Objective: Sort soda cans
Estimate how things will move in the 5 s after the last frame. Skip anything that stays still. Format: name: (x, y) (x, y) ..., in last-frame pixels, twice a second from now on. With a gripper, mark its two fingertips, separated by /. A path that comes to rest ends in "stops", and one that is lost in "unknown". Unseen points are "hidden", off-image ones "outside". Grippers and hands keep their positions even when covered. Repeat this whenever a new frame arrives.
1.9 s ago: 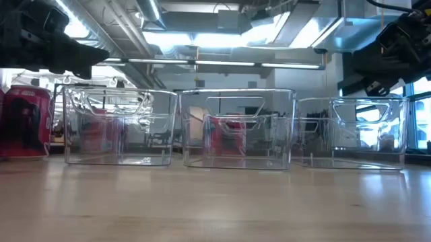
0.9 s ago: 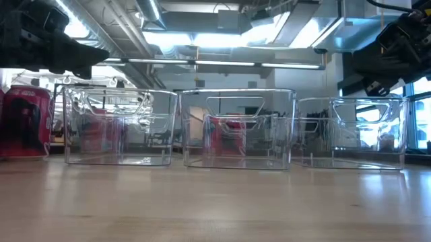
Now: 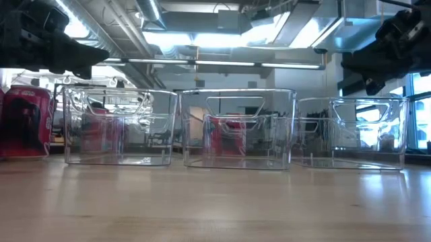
red soda can: (234, 135) (234, 135) (234, 135) (234, 135) (234, 135) (234, 135) (234, 135) (234, 135) (234, 135) (238, 125) (247, 100)
robot's left gripper: (106, 56)/(106, 56) (106, 54)/(106, 54) (114, 53)/(114, 53) (117, 50)/(117, 50) (117, 60)/(117, 60) stops
robot's right gripper: (342, 64)/(341, 65) (335, 44)/(335, 46) (325, 47)/(326, 48) (296, 49)/(297, 50) (258, 60)/(259, 60) (229, 72)/(236, 75) (226, 84)/(236, 88) (225, 109)/(234, 113) (227, 128)/(237, 129) (229, 128)/(236, 128) (233, 97)/(241, 99)

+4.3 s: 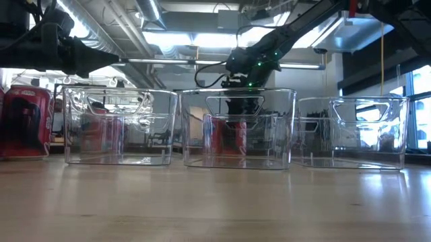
red soda can: (234, 135) (243, 110) (253, 85) (281, 75) (302, 77) (318, 106) (320, 128) (322, 130) (321, 129) (321, 128) (320, 133)
robot's right gripper: (228, 129)/(236, 130) (230, 113)/(238, 114) (246, 77)/(254, 81) (273, 65)/(279, 71) (294, 72)/(300, 77) (306, 100)/(313, 103) (311, 123)/(318, 123) (311, 124)/(319, 124) (311, 127)/(318, 126) (310, 122)/(317, 121) (312, 129)/(319, 127)

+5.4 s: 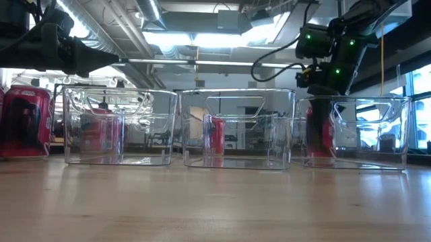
robot's left gripper: (117, 60)/(117, 60) (117, 59)/(117, 59) (118, 52)/(117, 47) (121, 45)/(131, 38) (123, 58)/(138, 61) (117, 83)/(131, 88) (115, 83)/(129, 89) (116, 94)/(132, 100) (108, 102)/(126, 109) (105, 116)/(121, 125) (103, 122)/(117, 131)
robot's right gripper: (311, 132)/(320, 130) (302, 111)/(309, 111) (278, 94)/(286, 96) (246, 62)/(251, 62) (244, 57)/(247, 55) (249, 67)/(251, 66) (249, 68)/(251, 67) (251, 70)/(251, 69) (251, 70)/(251, 69) (250, 77)/(248, 77) (247, 81)/(245, 80)

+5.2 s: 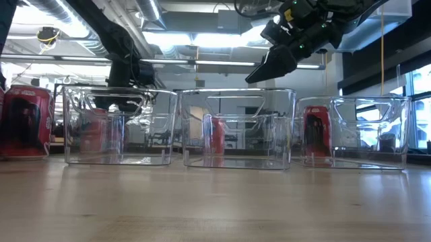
red soda can: (116, 134) (117, 134) (128, 117) (142, 94) (177, 79) (216, 65) (257, 56) (285, 49) (294, 49) (295, 47) (295, 55)
robot's left gripper: (103, 122)/(117, 131) (105, 122)/(114, 130) (116, 110)/(125, 117) (136, 84)/(145, 90) (174, 67)/(183, 71) (207, 57)/(216, 55) (249, 47)/(258, 36) (275, 43)/(286, 31) (280, 47)/(290, 34) (286, 39)/(295, 25) (295, 47)/(306, 35)
robot's right gripper: (247, 81)/(246, 81) (247, 82)/(246, 81) (257, 73)/(257, 73) (268, 73)/(270, 74) (281, 63)/(284, 70) (291, 49)/(290, 60) (314, 27)/(308, 45) (338, 9)/(322, 35) (327, 42)/(325, 45) (320, 57)/(319, 57) (320, 66)/(320, 66)

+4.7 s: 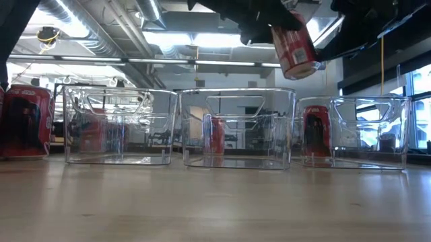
red soda can: (295, 46) (295, 61) (311, 93) (325, 116) (326, 122) (325, 123) (321, 131) stops
robot's left gripper: (288, 36)/(298, 22) (291, 53)/(302, 43) (304, 79)/(318, 71) (320, 96)/(337, 89) (318, 107)/(335, 103) (318, 105)/(335, 102) (317, 105)/(339, 101) (308, 77)/(328, 69) (256, 66)/(264, 55) (220, 82)/(227, 75) (196, 63)/(201, 48)
robot's right gripper: (317, 60)/(316, 60) (323, 53)/(323, 53) (328, 35)/(328, 35) (326, 39)/(326, 39) (326, 39)/(326, 39) (326, 39)/(326, 39) (326, 39)/(326, 39) (327, 39)/(327, 39) (320, 36)/(320, 37) (294, 60)/(294, 60) (282, 93)/(282, 93)

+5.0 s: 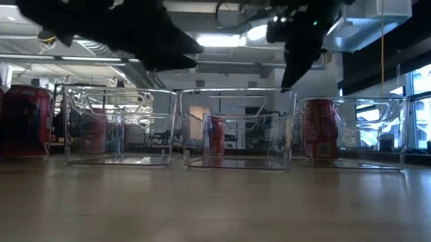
red soda can: (321, 131) (321, 131) (323, 131) (327, 131) (330, 130) (331, 130) (327, 131) (324, 131) stops
robot's left gripper: (196, 63)/(201, 48) (186, 72)/(189, 55) stops
robot's right gripper: (282, 93)/(282, 93) (286, 117)/(286, 117) (294, 123)/(294, 123) (295, 128)/(295, 128) (298, 136)/(298, 136) (298, 142)/(298, 142) (303, 144)/(303, 144) (288, 127)/(288, 127) (301, 103)/(301, 103) (305, 119)/(305, 119) (315, 124)/(315, 124)

